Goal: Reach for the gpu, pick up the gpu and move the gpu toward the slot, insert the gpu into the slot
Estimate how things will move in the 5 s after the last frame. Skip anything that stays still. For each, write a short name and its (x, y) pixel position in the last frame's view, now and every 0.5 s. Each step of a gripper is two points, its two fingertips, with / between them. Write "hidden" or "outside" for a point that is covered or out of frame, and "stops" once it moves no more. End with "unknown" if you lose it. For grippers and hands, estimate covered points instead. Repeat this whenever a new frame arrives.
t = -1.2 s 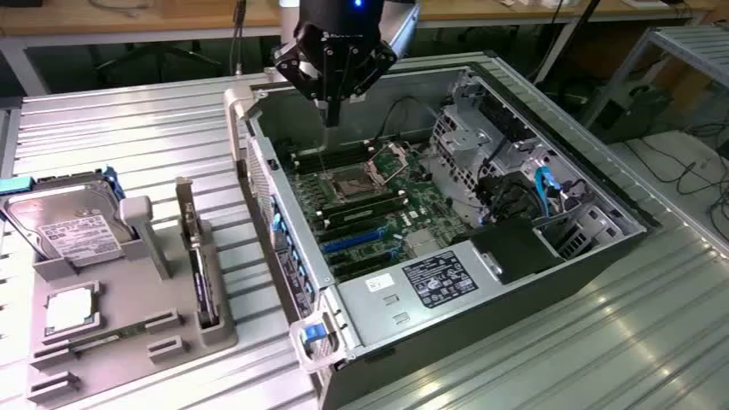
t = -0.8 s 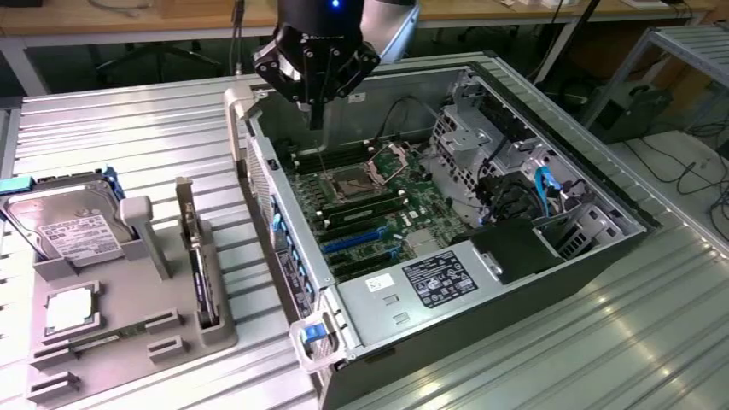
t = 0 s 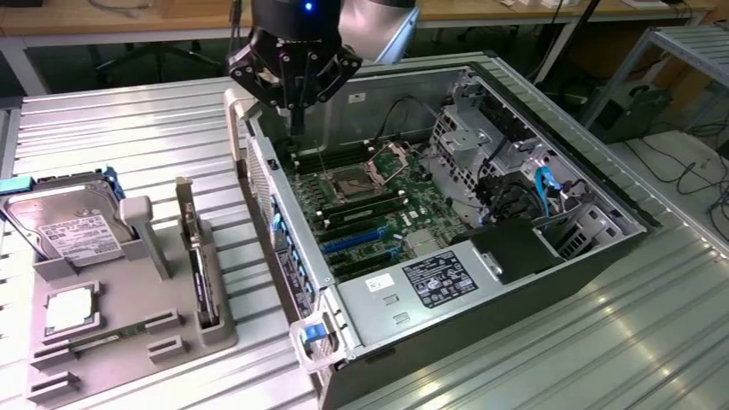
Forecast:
gripper: (297, 130)/(296, 130) (294, 131)/(294, 131) (292, 132)/(291, 132) (288, 133)/(288, 133) (286, 134)/(286, 134) (284, 135)/(283, 135) (282, 136)/(281, 136) (279, 137)/(279, 138) (277, 139)/(277, 139) stops

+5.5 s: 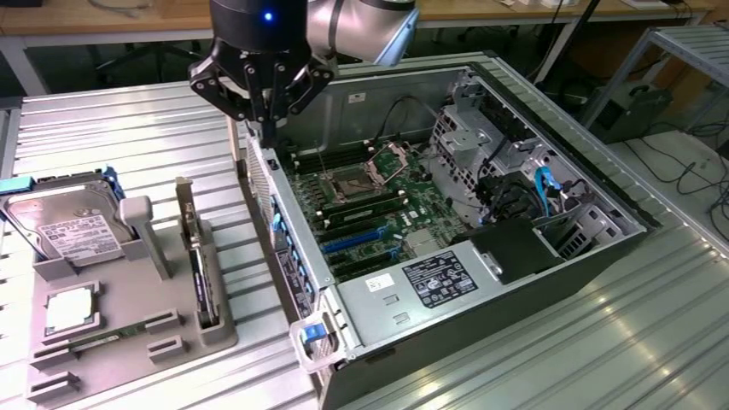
gripper: (270, 143)/(269, 143) (268, 144)/(267, 144) (265, 145)/(265, 145) (263, 147)/(262, 147) (261, 148)/(260, 148) (258, 150)/(258, 150) (256, 151)/(255, 151) (253, 153)/(253, 153) (251, 155)/(250, 155) (246, 158)/(246, 158) (241, 161)/(240, 161)

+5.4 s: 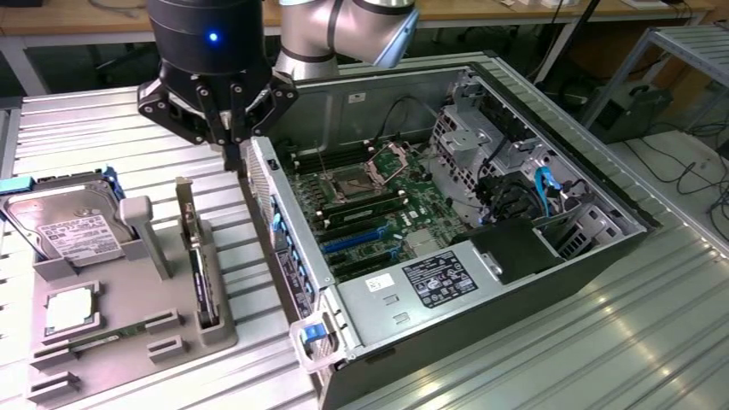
gripper: (237, 164)/(236, 164) (232, 167)/(231, 167) (229, 169)/(228, 169) (225, 172)/(224, 172) (220, 175)/(220, 175) (215, 177)/(215, 177) (211, 180)/(210, 180) (207, 182)/(206, 182) (203, 185)/(202, 185) (199, 188)/(198, 188) (195, 191)/(194, 191)

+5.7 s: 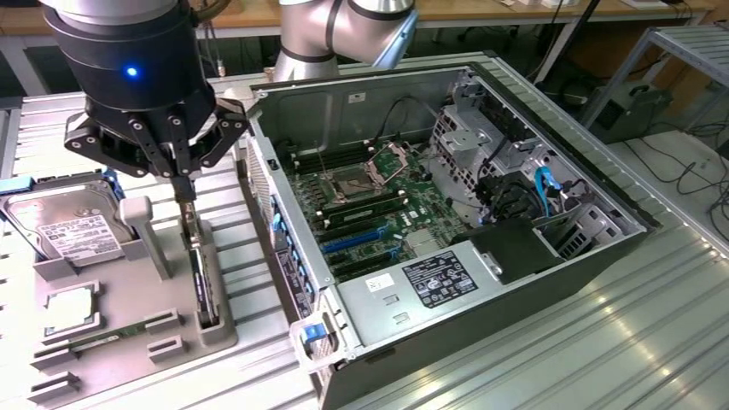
gripper: (189, 195)/(188, 195) (179, 197)/(179, 197) (173, 199)/(173, 199) (173, 198)/(172, 199) (173, 198)/(172, 198) (173, 198)/(172, 198) (180, 196)/(165, 199) (191, 194)/(153, 200) (203, 189)/(138, 200) (207, 191)/(136, 204) (207, 195)/(138, 211)

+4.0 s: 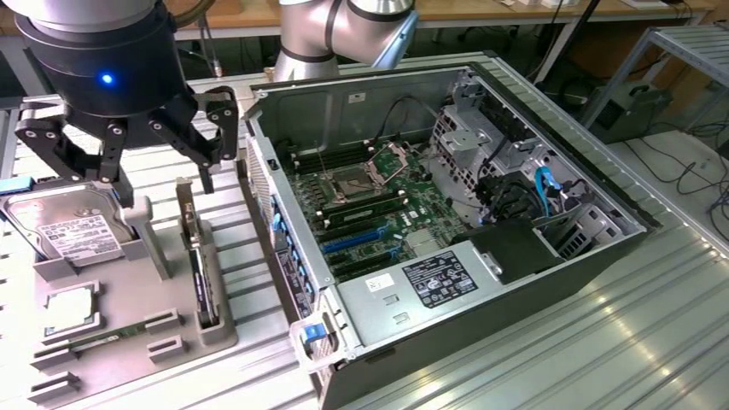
gripper: (203, 189)/(138, 200) (207, 191)/(136, 204) (207, 195)/(138, 211) (208, 199)/(141, 217) (208, 202)/(142, 220) (209, 205)/(143, 223) (210, 208)/(145, 226) (211, 212)/(147, 230) (212, 218)/(150, 237) (213, 223)/(152, 241) (214, 226)/(154, 244)

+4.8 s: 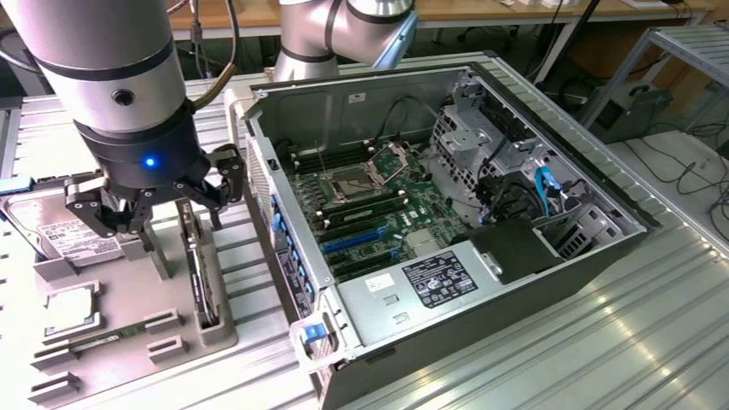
gripper: (214, 225)/(153, 243) (215, 228)/(154, 246) (216, 231)/(156, 249) (217, 237)/(158, 255) (218, 241)/(160, 259) (219, 245)/(162, 263) (220, 247)/(163, 265) (220, 250)/(164, 268) (221, 254)/(166, 272) (222, 258)/(168, 276) (223, 262)/(170, 280)

